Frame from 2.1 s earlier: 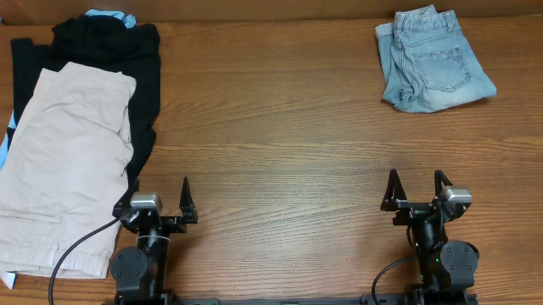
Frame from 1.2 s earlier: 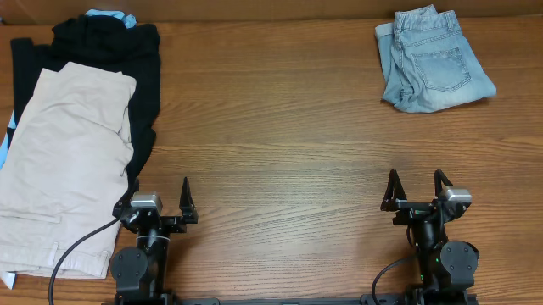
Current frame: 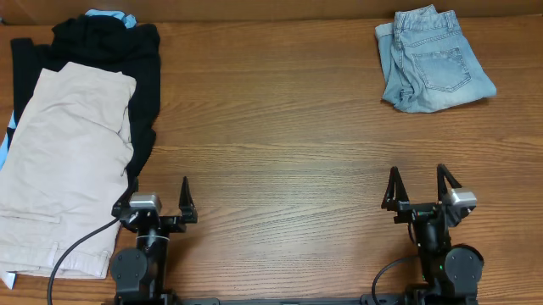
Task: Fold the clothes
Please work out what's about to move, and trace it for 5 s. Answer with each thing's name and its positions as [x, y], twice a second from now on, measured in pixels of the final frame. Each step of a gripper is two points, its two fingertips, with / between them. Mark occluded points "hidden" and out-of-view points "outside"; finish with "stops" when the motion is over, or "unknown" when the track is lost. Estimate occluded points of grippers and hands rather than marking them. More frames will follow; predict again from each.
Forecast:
robot's left gripper: [138, 179]/[183, 177] [114, 168]/[171, 173] [73, 218]/[159, 239] [19, 278]/[114, 286] [17, 193]/[97, 178] [98, 145]/[152, 137] [114, 133]/[160, 128] [52, 147]/[96, 131] outside/[20, 128] [1, 177]/[28, 162] [27, 143]/[27, 143]
robot's right gripper: [393, 168]/[437, 164] [401, 175]/[454, 157] [436, 281]/[519, 233] outside [439, 203]/[504, 165] [384, 118]/[428, 121] [358, 125]/[388, 134] [337, 125]/[369, 130] stops

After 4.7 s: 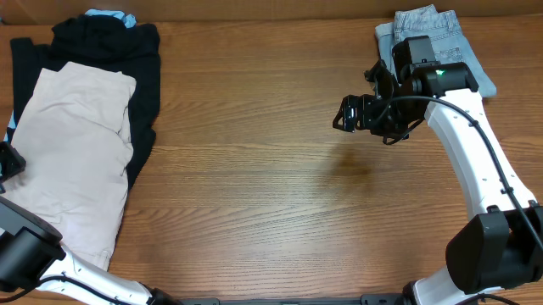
beige shorts: [66, 174] [64, 168] [126, 152] [187, 135] [212, 129] [213, 129] [213, 129] [218, 131] [225, 133] stops
robot's left gripper: [18, 165]/[25, 160] [43, 108]/[43, 108] [208, 60]/[208, 60] [341, 92]/[373, 115] [238, 25]/[284, 29] [106, 40]/[151, 24] [82, 51]/[128, 33] [96, 48]/[142, 34] [157, 71]/[202, 67] [159, 77]/[202, 73] [159, 77]/[203, 73]
robot's right gripper: [334, 125]/[370, 131] [334, 122]/[369, 129] [385, 89]/[422, 107] [456, 79]/[489, 108] [446, 81]/[481, 106] [295, 104]/[336, 97] [254, 129]/[283, 124] [337, 129]/[345, 130] [354, 154]/[363, 156] [313, 144]/[345, 152] [330, 169]/[331, 170]

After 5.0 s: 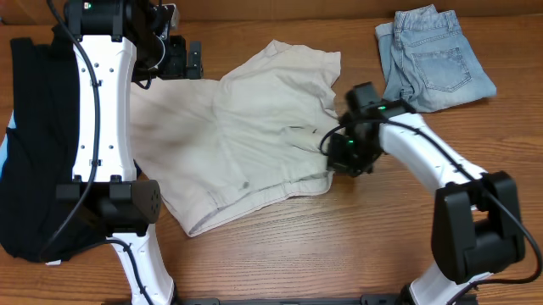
beige shorts: [227, 136] [264, 138] [294, 140] [296, 141] [297, 142] [297, 142] [297, 142] [297, 142] [288, 143] [281, 142] [277, 139]
robot's left gripper: [159, 77]/[203, 73] [159, 74]/[203, 70] [179, 73]/[221, 74] [175, 84]/[214, 85] [207, 98]/[246, 99] [229, 180]/[275, 187] [228, 232]/[268, 238] [239, 237]/[267, 239] [245, 233]/[246, 233] [209, 203]/[210, 203] [208, 201]/[209, 201]
robot's right gripper: [330, 169]/[331, 170] [397, 182]/[397, 182] [383, 172]/[404, 185] [376, 147]/[404, 160] [383, 148]/[415, 164] [419, 140]/[450, 165] [419, 139]/[451, 164] [420, 136]/[451, 162] [419, 138]/[451, 163] [393, 170]/[421, 192] [356, 204]/[372, 215]

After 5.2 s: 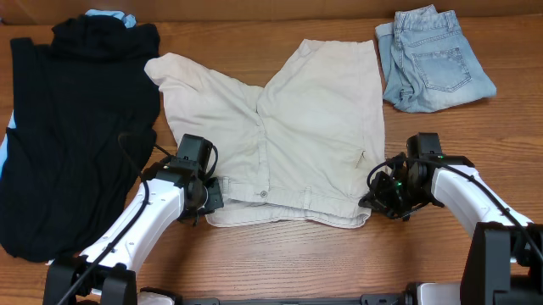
beige shorts: [277, 138] [275, 119] [284, 86] [284, 158] [282, 169] [277, 141] [276, 127] [276, 127] [276, 128] [278, 129] [283, 130]
robot's left gripper: [208, 204]/[209, 204] [189, 150]/[190, 150] [111, 70]/[112, 70] [92, 130]/[94, 130] [168, 136]/[169, 136] [175, 62]/[196, 57] [158, 48]/[200, 36] [157, 86]/[201, 78] [157, 85]/[202, 79] [164, 91]/[206, 85] [177, 81]/[216, 80]
robot's right gripper: [361, 205]/[362, 206] [378, 144]/[379, 144] [467, 82]/[468, 82] [495, 157]/[497, 157] [425, 142]/[426, 143] [373, 61]/[387, 66] [352, 53]/[387, 65] [343, 135]/[379, 148] [341, 183]/[367, 196] [354, 175]/[375, 196] [378, 173]/[402, 197]

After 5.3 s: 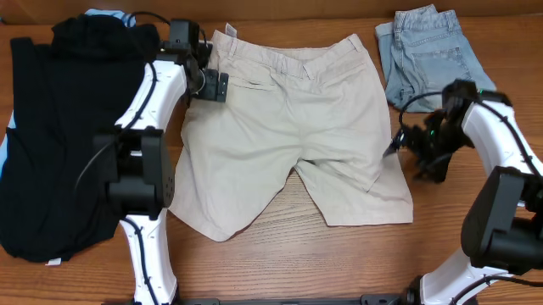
beige shorts: [287, 131] [277, 141] [253, 157] [248, 160] [248, 160] [247, 159] [247, 158] [240, 155] [242, 159] stops
robot's left gripper: [192, 90]/[224, 93] [192, 124]/[192, 124] [138, 159]/[167, 151] [124, 106]/[166, 95] [168, 46]/[214, 51] [212, 61]/[245, 76] [209, 84]/[241, 95] [185, 111]/[220, 107] [179, 126]/[214, 119] [166, 86]/[204, 78] [123, 30]/[174, 19]
robot's right gripper: [384, 154]/[413, 176] [370, 141]/[400, 158] [334, 143]/[367, 155] [325, 173]/[347, 179] [330, 179]/[353, 186] [331, 161]/[353, 170] [327, 149]/[350, 157] [336, 120]/[358, 127] [344, 111]/[372, 120] [338, 105]/[375, 119] [271, 209]/[308, 204]

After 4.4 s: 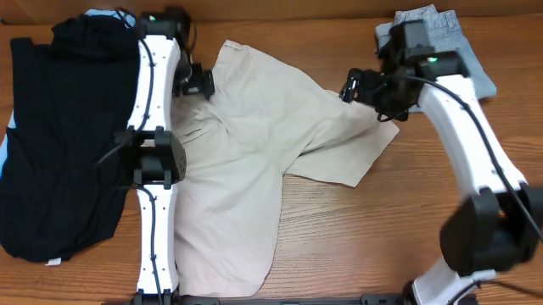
beige shorts: [244, 162] [244, 162] [244, 162] [244, 162] [244, 162] [250, 160] [279, 158] [331, 160] [331, 160] [319, 159] [298, 157]
robot's left gripper: [172, 102]/[208, 95] [129, 34]/[178, 23] [125, 32]/[176, 23] [125, 33]/[176, 24] [125, 33]/[176, 24] [125, 33]/[176, 25] [125, 33]/[177, 26] [140, 53]/[187, 48] [206, 102]/[243, 106] [238, 141]/[269, 141] [227, 143]/[227, 143]
robot's right gripper: [340, 97]/[377, 110] [278, 191]/[316, 188] [255, 226]/[281, 226] [256, 246]/[277, 248] [253, 251]/[283, 254] [269, 240]/[269, 240] [338, 201]/[338, 201] [410, 147]/[423, 159] [391, 125]/[423, 145] [392, 124]/[425, 143] [392, 120]/[425, 139]

